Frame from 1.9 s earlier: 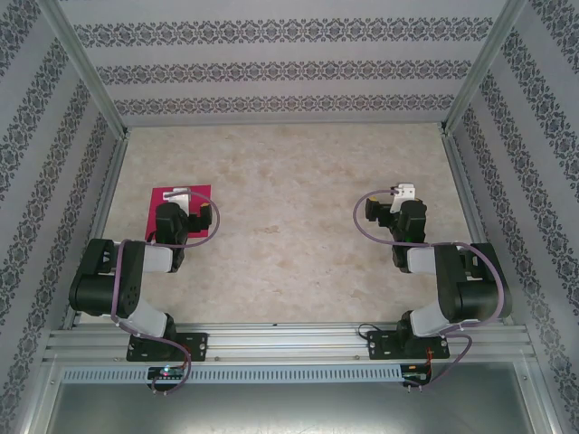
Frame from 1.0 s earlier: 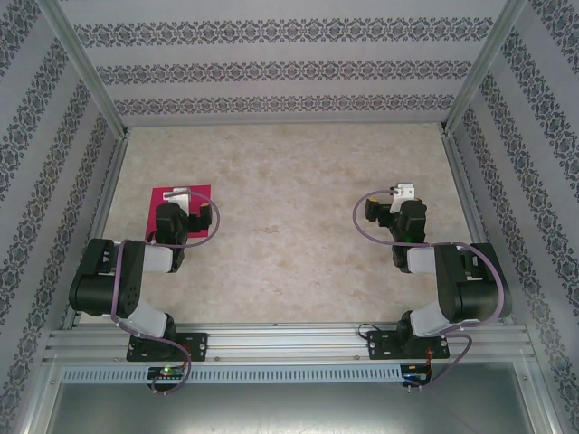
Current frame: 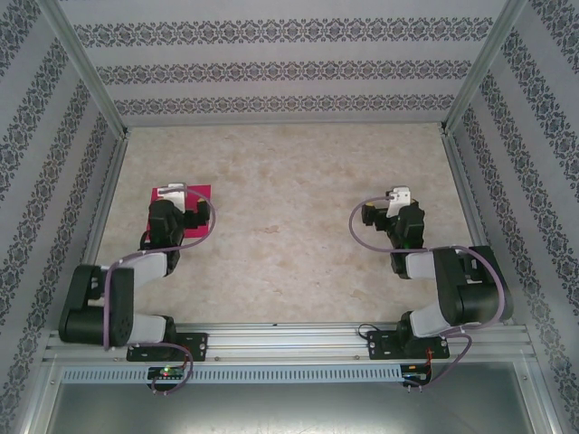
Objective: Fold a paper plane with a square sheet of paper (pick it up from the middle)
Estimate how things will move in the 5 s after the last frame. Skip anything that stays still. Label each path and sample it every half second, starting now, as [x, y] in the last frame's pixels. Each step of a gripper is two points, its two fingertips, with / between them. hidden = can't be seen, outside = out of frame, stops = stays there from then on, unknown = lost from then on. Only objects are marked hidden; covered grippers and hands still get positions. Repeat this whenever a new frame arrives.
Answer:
red square paper sheet: [179, 212] [179, 212] [179, 212] [179, 212] [213, 210] [226, 211] [232, 213] [236, 214] [236, 214] [238, 216] [271, 223]
robot's left gripper: [170, 199]/[202, 200] [170, 187]/[199, 177] [194, 205]/[218, 191] [201, 216]/[223, 200] [231, 216]/[251, 201] [250, 223]/[273, 209] [201, 215]/[228, 201] [182, 222]/[210, 206] [180, 225]/[208, 209] [180, 234]/[208, 218] [189, 243]/[216, 228]
robot's right gripper: [370, 201]/[400, 199] [379, 174]/[409, 183] [343, 204]/[366, 213] [336, 219]/[359, 228] [331, 231]/[355, 240] [318, 236]/[343, 244] [267, 221]/[292, 223] [236, 214]/[260, 216] [233, 224]/[256, 225] [239, 234]/[262, 234] [278, 243]/[302, 243]

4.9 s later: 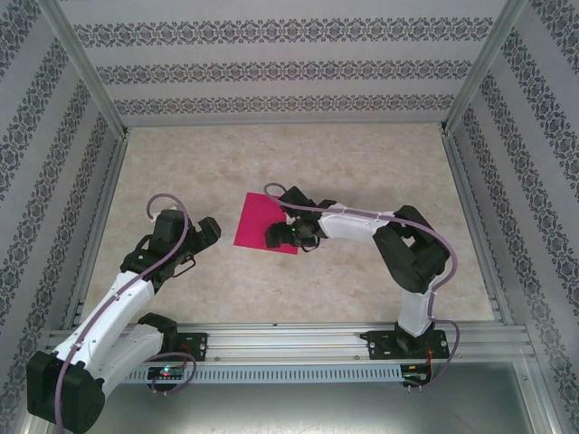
red square paper sheet: [271, 222] [275, 223] [285, 228] [294, 229] [299, 230] [302, 231] [303, 232] [301, 234] [297, 235] stops
robot's left gripper: [186, 242]/[213, 227] [194, 244]/[221, 231] [195, 244]/[222, 231] [206, 243]/[232, 231] [209, 243]/[234, 231] [210, 243]/[235, 231] [211, 244]/[236, 232] [221, 243]/[246, 233] stops
robot's right gripper: [272, 243]/[296, 242] [262, 227]/[285, 229] [270, 236]/[293, 236] [289, 242]/[313, 239] [283, 241]/[308, 238] [286, 251]/[309, 243] [288, 242]/[313, 234] [285, 229]/[314, 227] [278, 242]/[305, 232] [278, 234]/[306, 227] [284, 232]/[312, 232]

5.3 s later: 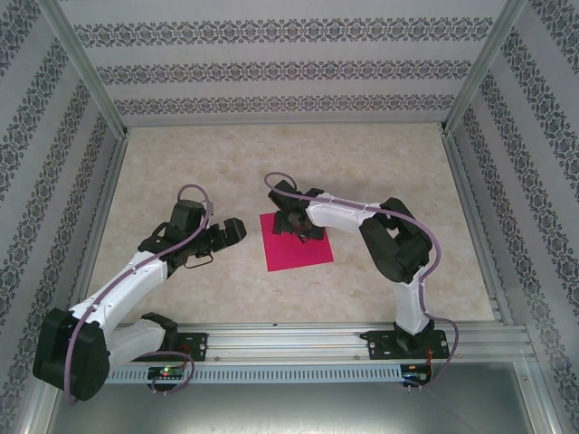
red square paper sheet: [295, 238] [295, 238] [295, 238] [294, 238] [293, 237] [287, 236] [281, 234] [278, 233] [283, 237] stops
robot's left gripper: [218, 241]/[243, 231] [217, 241]/[243, 230] [217, 241]/[243, 231] [218, 241]/[243, 231] [218, 241]/[243, 231] [216, 240]/[242, 230] [224, 232]/[250, 221] [242, 239]/[265, 228] [248, 232]/[269, 222] stops
robot's right gripper: [284, 229]/[312, 233] [283, 234]/[312, 227] [282, 241]/[310, 233] [282, 241]/[310, 234] [286, 239]/[305, 235] [286, 229]/[296, 228] [274, 213]/[283, 219] [279, 229]/[294, 237] [292, 234]/[310, 240] [293, 239]/[313, 244] [292, 237]/[313, 244]

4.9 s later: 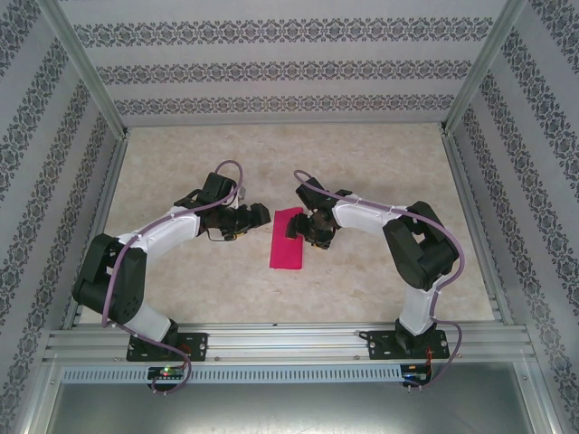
robot's left gripper: [248, 231]/[269, 222] [247, 230]/[269, 221] [247, 231]/[268, 222] [246, 231]/[267, 222] [246, 231]/[266, 222] [247, 231]/[266, 223] [251, 235]/[268, 228] [252, 236]/[267, 229] [253, 237]/[268, 231] [255, 238]/[268, 233] [258, 238]/[269, 233]

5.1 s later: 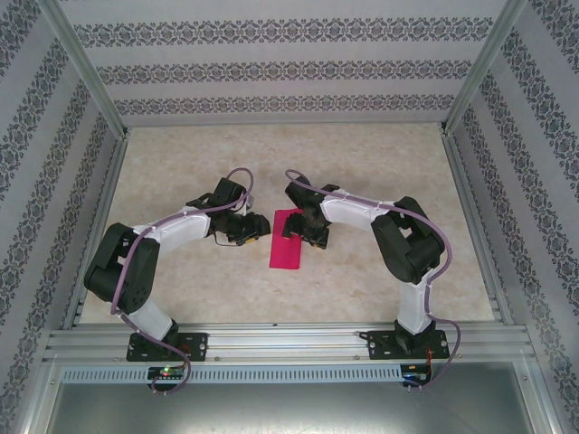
robot's left gripper: [258, 238]/[269, 233] [260, 236]/[270, 232] [268, 233]/[269, 233] [278, 233]/[278, 233] [278, 238]/[278, 238] stops
robot's right gripper: [291, 238]/[314, 245] [291, 238]/[314, 245] [291, 238]/[314, 245] [291, 238]/[314, 245] [291, 238]/[314, 245] [291, 230]/[314, 237] [286, 230]/[287, 230] [292, 239]/[292, 239] [295, 244]/[295, 244] [295, 242]/[296, 243] [295, 248]/[296, 249]

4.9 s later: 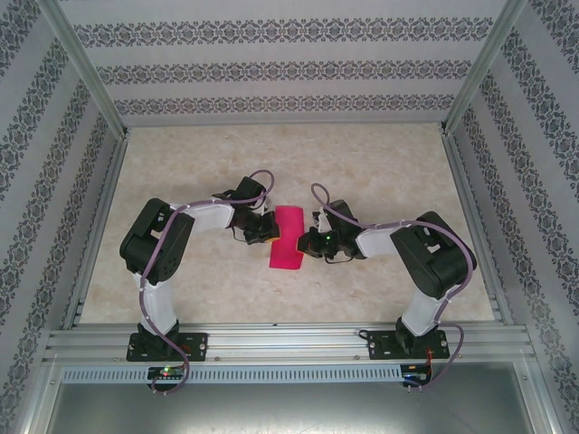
robot's right gripper: [296, 248]/[297, 249] [294, 255]/[295, 255] [294, 254]/[295, 254] [296, 263]/[296, 263] [295, 260]/[295, 260] [296, 268]/[297, 268] [294, 236]/[295, 237] [296, 242]/[297, 242] [296, 229]/[297, 229] stops

